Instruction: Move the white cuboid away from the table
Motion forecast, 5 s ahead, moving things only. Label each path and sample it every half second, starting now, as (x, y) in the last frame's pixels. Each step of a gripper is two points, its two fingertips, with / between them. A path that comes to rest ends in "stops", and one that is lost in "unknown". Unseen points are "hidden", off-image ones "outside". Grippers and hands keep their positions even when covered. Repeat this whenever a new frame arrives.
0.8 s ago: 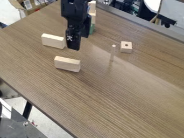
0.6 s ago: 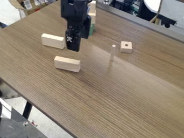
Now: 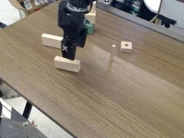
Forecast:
white wooden cuboid: (67, 64) (68, 63) (70, 60) (72, 57) (82, 36) (92, 12) (94, 0) hidden hidden hidden hidden
black robot gripper: (68, 58)/(80, 46) (68, 63)/(79, 51) (71, 63)/(79, 54) (74, 63)/(79, 57) (85, 42)/(88, 36) (96, 17)/(98, 12) (98, 1)/(100, 0) outside outside outside outside

